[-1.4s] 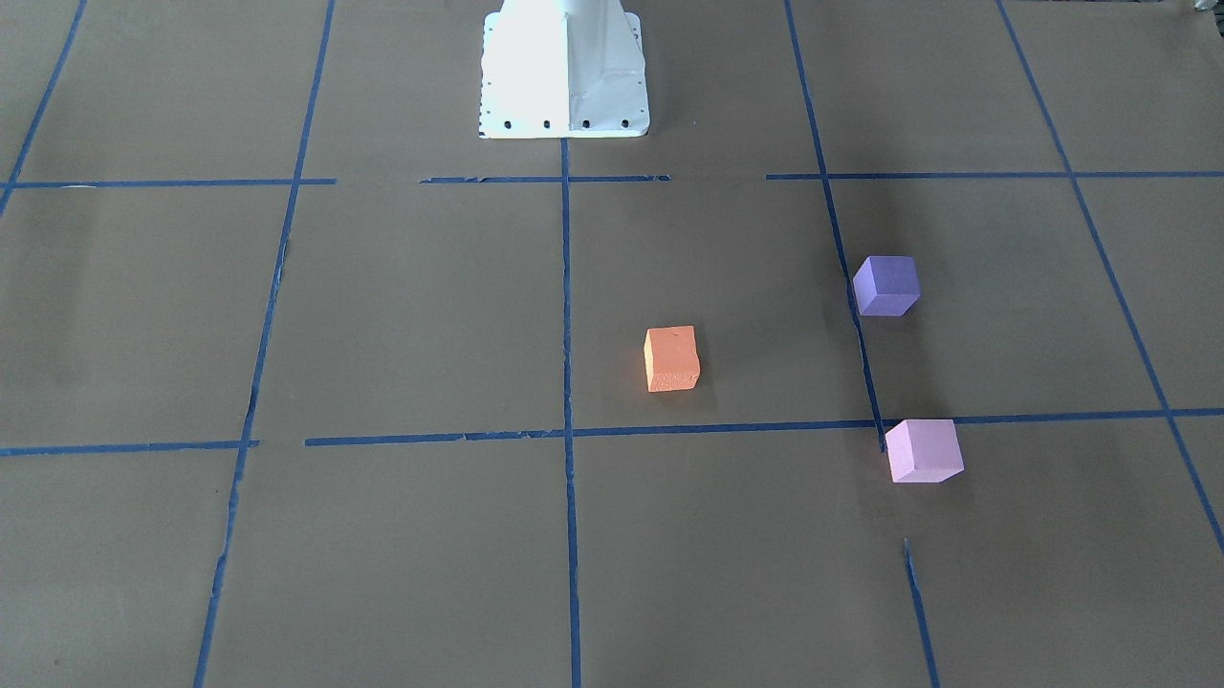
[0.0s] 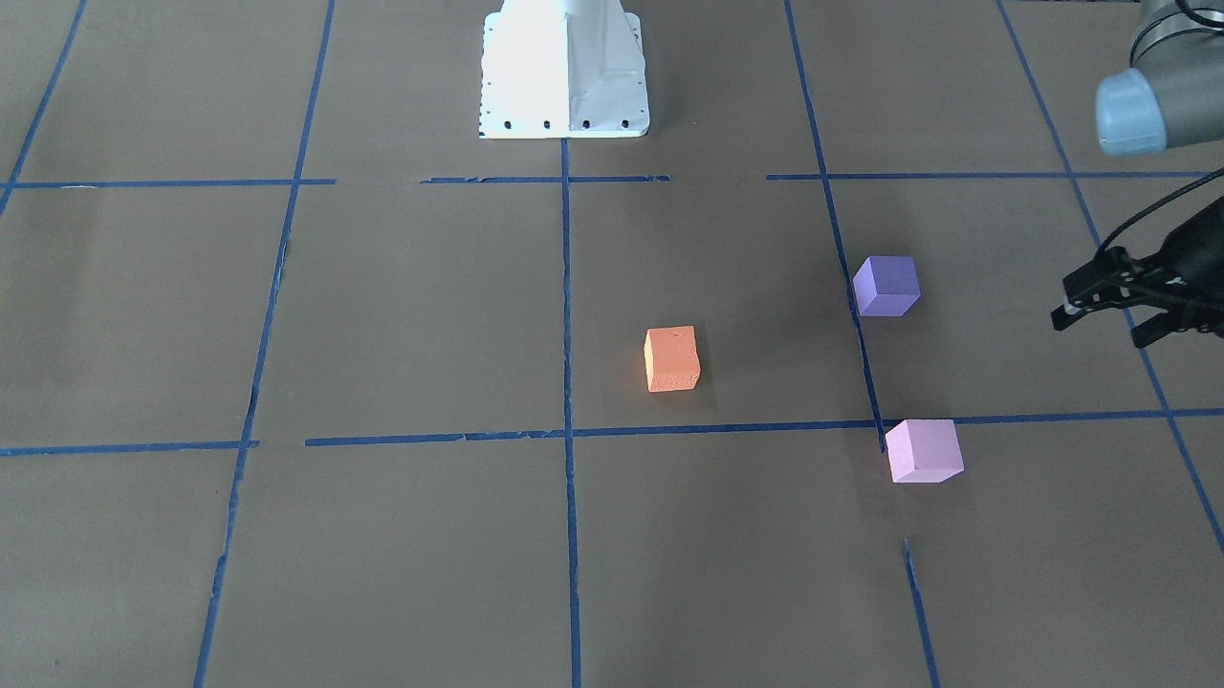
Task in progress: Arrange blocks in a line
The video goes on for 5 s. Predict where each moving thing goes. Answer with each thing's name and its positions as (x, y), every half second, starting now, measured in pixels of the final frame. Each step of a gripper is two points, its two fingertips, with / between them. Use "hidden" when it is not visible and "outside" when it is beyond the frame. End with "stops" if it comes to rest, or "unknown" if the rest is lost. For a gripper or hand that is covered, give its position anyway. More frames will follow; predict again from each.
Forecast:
orange block: (671, 357) (671, 357) (671, 357) (671, 357) (671, 357) (703, 359) (776, 363) (849, 367) (887, 367) (900, 365) (908, 363)
robot's left gripper: (1127, 343)/(1052, 325) (890, 363)/(815, 354) (761, 385)/(689, 391) (715, 373)/(647, 380) (706, 364)/(639, 370) (705, 364)/(641, 370) (691, 348)/(652, 349) (823, 363)/(784, 363) (931, 362)/(893, 359) (928, 362)/(890, 360) (964, 352)/(896, 348)

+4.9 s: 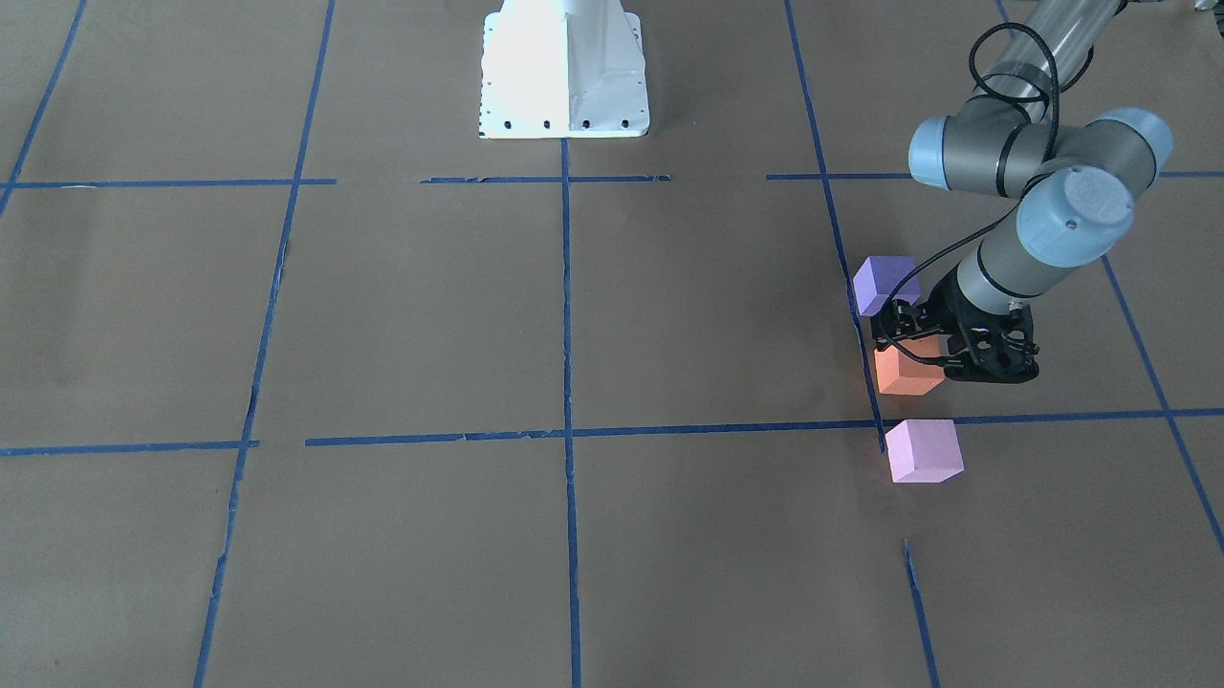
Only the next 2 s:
robot's left gripper: (945, 354)/(880, 350) (1088, 344)/(1009, 334) outside outside outside

